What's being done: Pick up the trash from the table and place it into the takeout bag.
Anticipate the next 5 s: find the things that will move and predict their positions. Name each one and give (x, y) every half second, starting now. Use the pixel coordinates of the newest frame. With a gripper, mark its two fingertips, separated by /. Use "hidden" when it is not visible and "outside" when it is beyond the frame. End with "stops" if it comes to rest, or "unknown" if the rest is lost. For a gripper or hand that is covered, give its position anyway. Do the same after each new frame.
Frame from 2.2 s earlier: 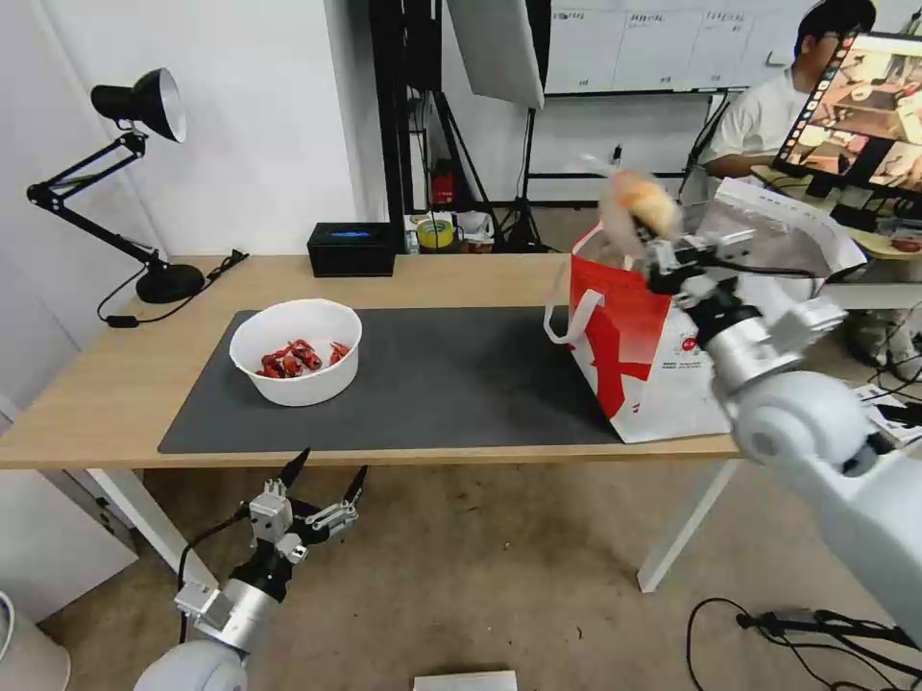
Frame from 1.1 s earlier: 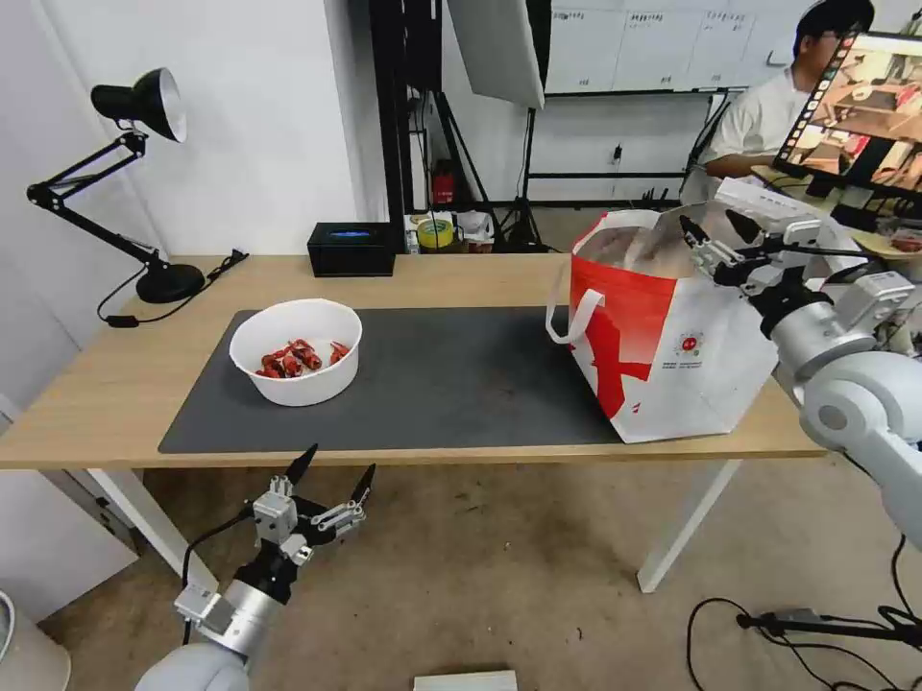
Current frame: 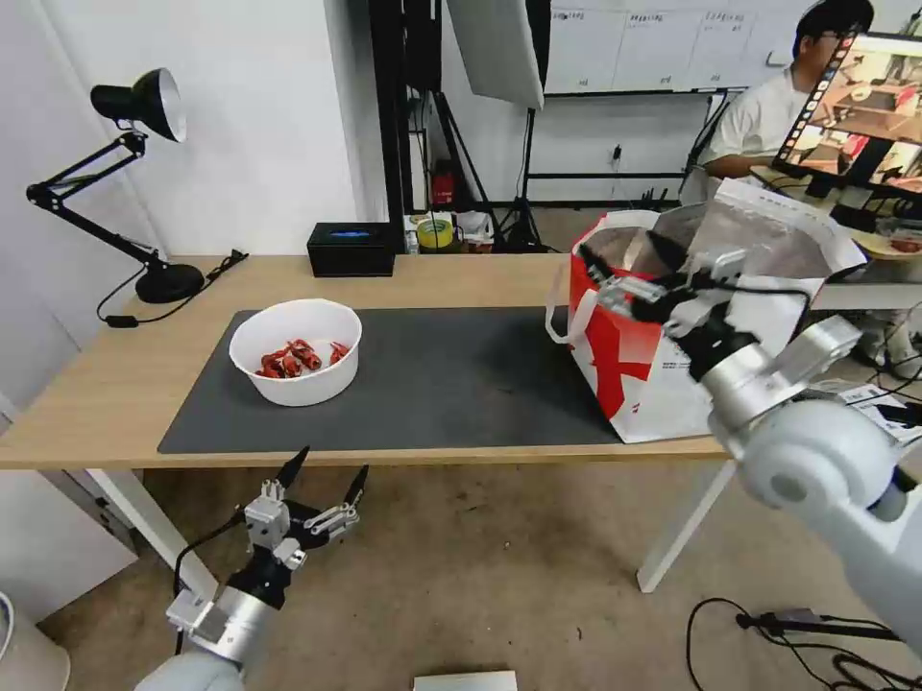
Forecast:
robot's left gripper: (300, 456)/(362, 473) (288, 464)/(351, 481) (289, 467)/(352, 483) (290, 469)/(353, 485) (258, 417)/(321, 428) (217, 347)/(281, 351) (188, 333)/(249, 331) (201, 347)/(256, 337) (219, 346)/(274, 336) (229, 355)/(281, 347) (246, 356)/(269, 353)
robot's right gripper: (634, 246)/(569, 261) (613, 367)/(549, 381) (608, 467)/(543, 477) stops

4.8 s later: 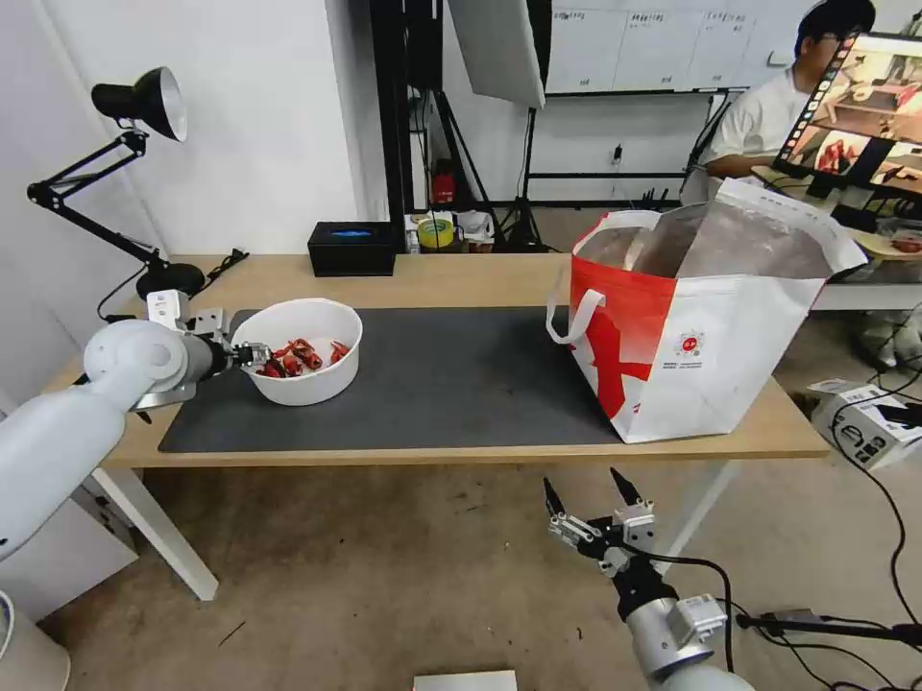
white bowl with crayfish shells: (295, 351) (307, 353) (326, 353) (421, 270) (520, 203) (622, 176) (678, 179) (676, 202) (680, 251) (675, 291) (655, 314)
robot's left gripper: (237, 358)/(271, 353) (258, 360)/(263, 360) (278, 332)/(278, 332) (367, 246)/(367, 246) (447, 179)/(447, 179) (547, 156)/(548, 156) (600, 163)/(600, 163) (600, 183)/(600, 183) (605, 215)/(605, 215) (602, 257)/(609, 258) (600, 208)/(650, 211)

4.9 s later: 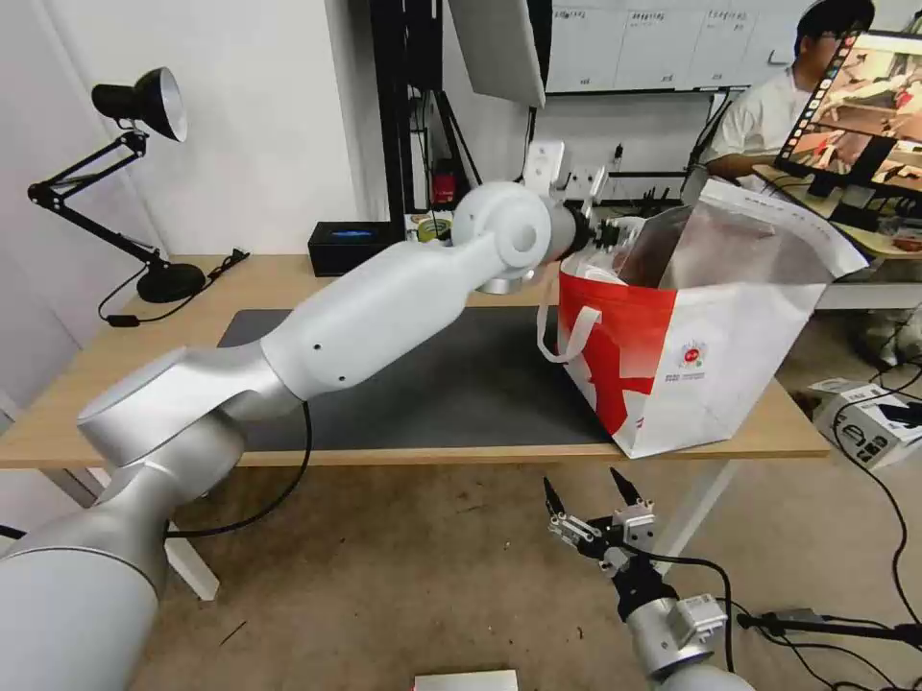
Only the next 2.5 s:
robot's left gripper: (598, 231)/(635, 236) (559, 161)/(631, 154) (433, 236)/(490, 239) (330, 313)/(387, 320) (254, 364)/(315, 369) (197, 436)/(261, 433)

